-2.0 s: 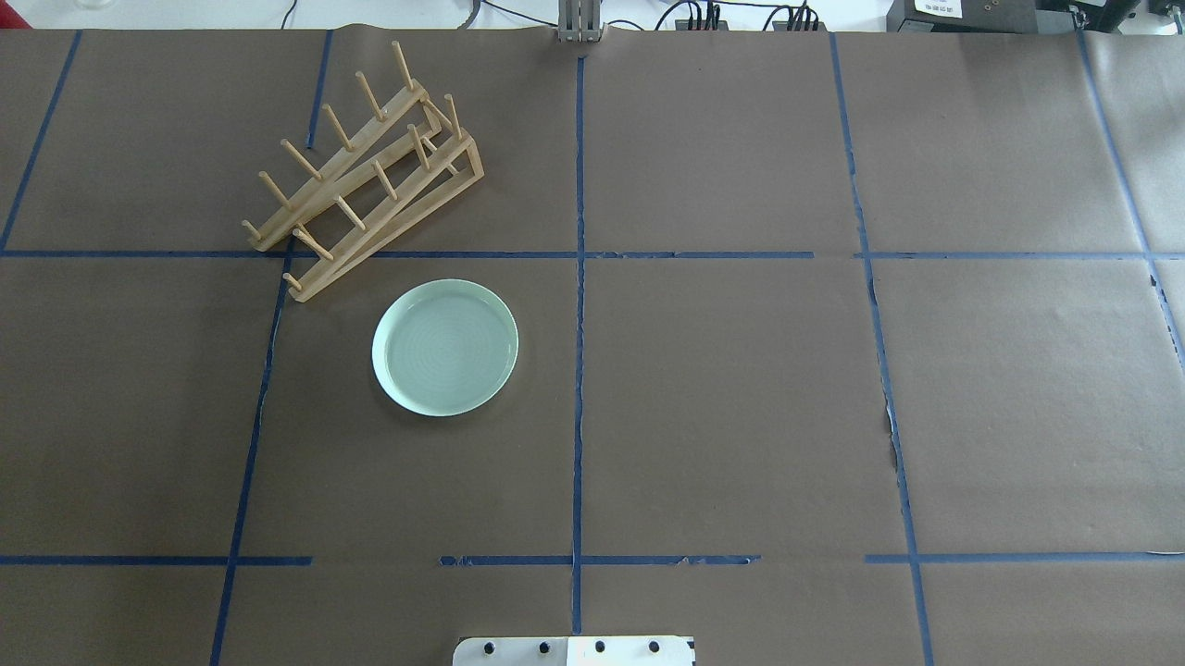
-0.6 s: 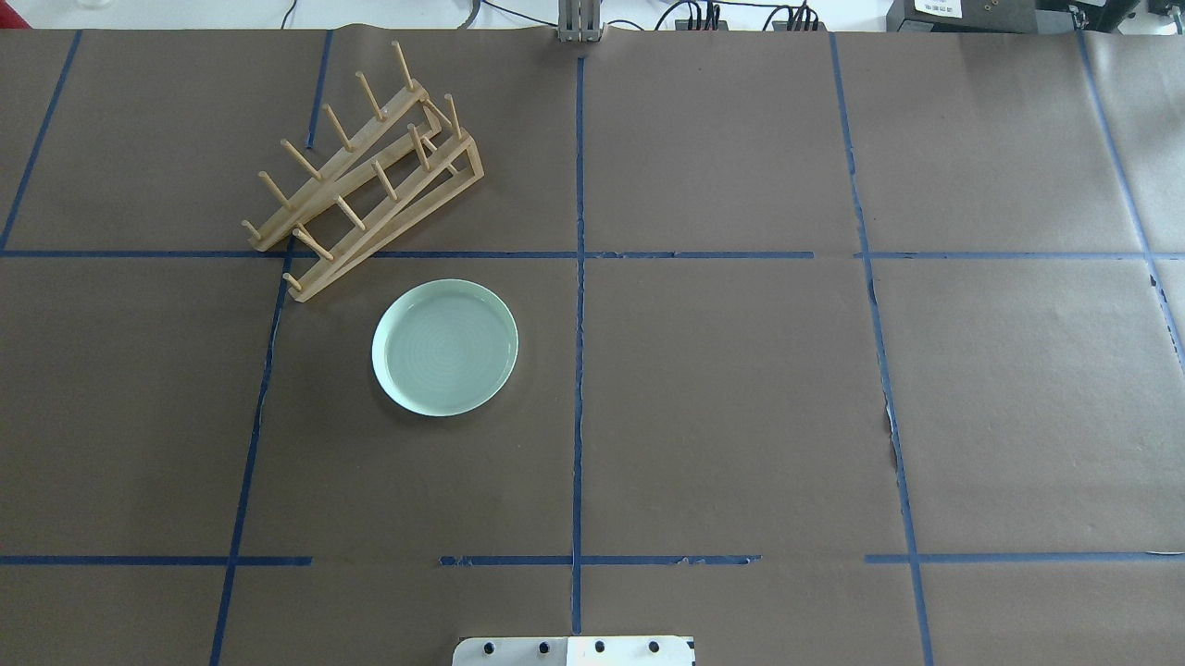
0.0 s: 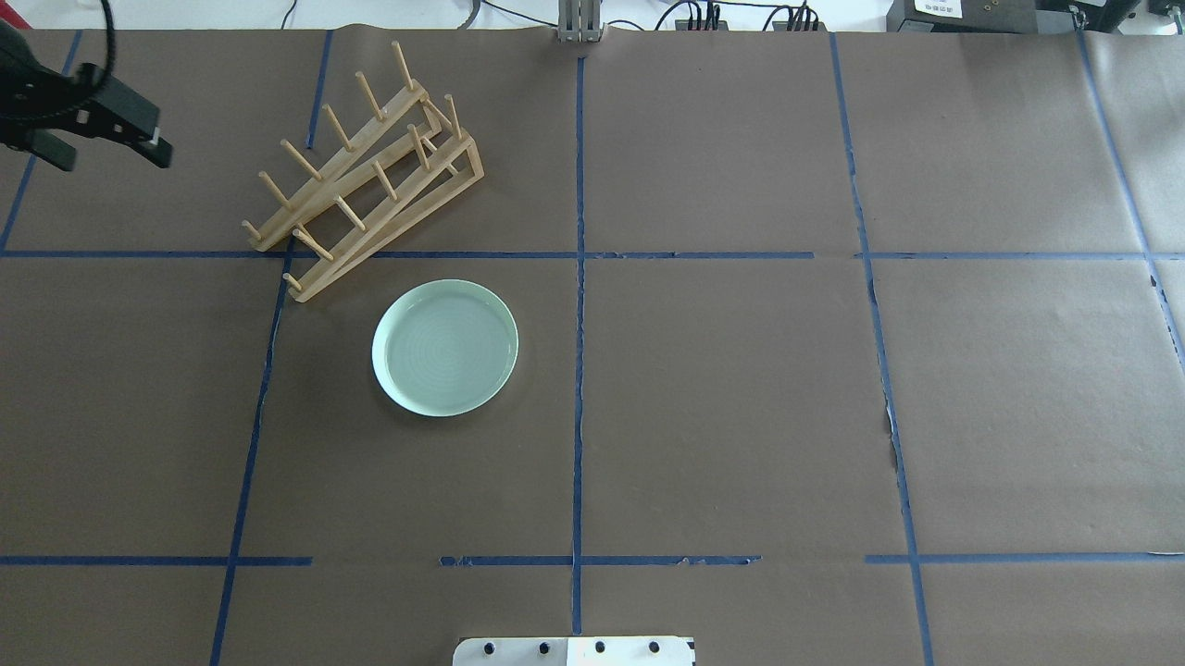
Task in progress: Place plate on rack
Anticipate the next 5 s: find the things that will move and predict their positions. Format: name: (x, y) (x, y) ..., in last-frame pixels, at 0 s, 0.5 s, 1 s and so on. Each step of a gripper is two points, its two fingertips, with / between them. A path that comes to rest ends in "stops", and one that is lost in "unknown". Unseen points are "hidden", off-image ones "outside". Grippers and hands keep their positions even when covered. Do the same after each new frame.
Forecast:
pale green plate: (444, 348) (444, 348) (444, 348) (444, 348) (444, 348) (444, 348) (444, 348) (444, 348) (444, 348) (443, 351) (424, 311)
robot's left gripper: (72, 161)/(162, 160) (226, 223)/(315, 229) (309, 262)/(394, 270) (362, 296)/(440, 309) (424, 312)/(496, 320) (459, 340)/(526, 346) (471, 351)/(533, 356) (484, 354)/(533, 358) (492, 355)/(527, 358) (507, 360)/(517, 361) (517, 358)/(521, 358)

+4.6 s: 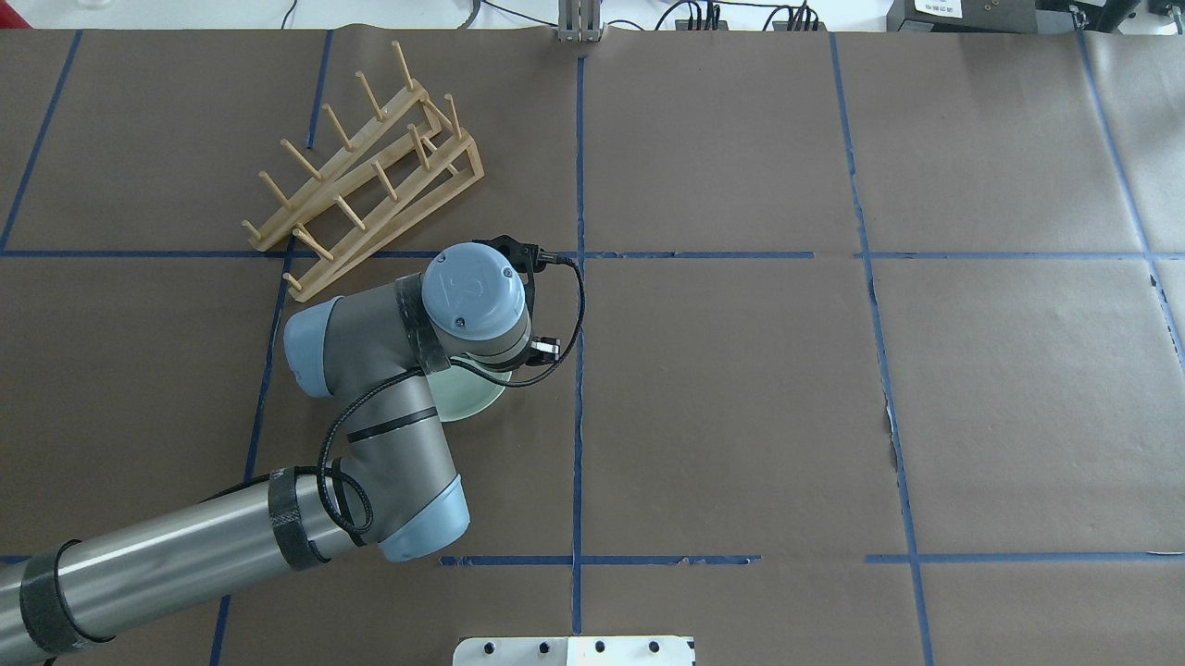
pale green plate: (442, 352) (418, 299) (394, 247) (370, 176) (347, 84) (360, 18) (368, 0) (383, 12) (399, 41) (401, 65) (400, 77)
robot's left gripper: (509, 361)/(516, 361) (519, 354)/(523, 355) (495, 264)/(498, 264) (401, 113)/(403, 112) outside outside outside outside outside outside (368, 13)/(368, 11)

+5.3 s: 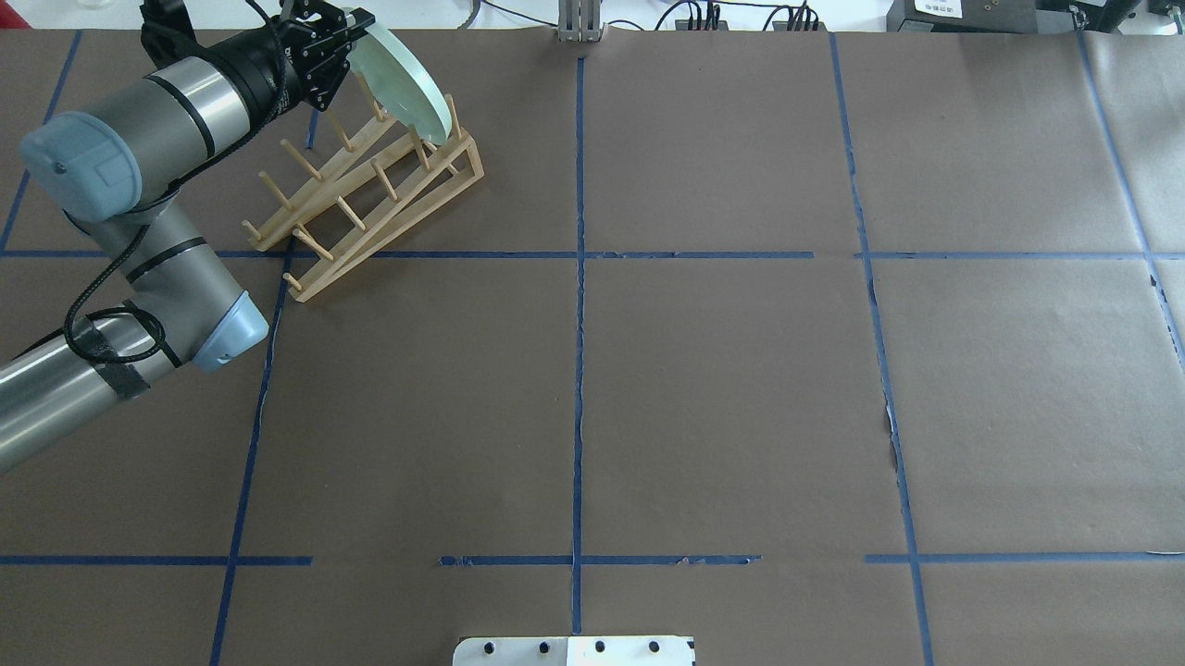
robot's left gripper: (369, 19)/(369, 17) (374, 26)/(374, 24) (375, 43)/(374, 14) (368, 71)/outside (348, 68)/(368, 13) (279, 67)/(330, 43) (162, 62)/(234, 72) (55, 45)/(138, 71) outside/(34, 89) outside outside

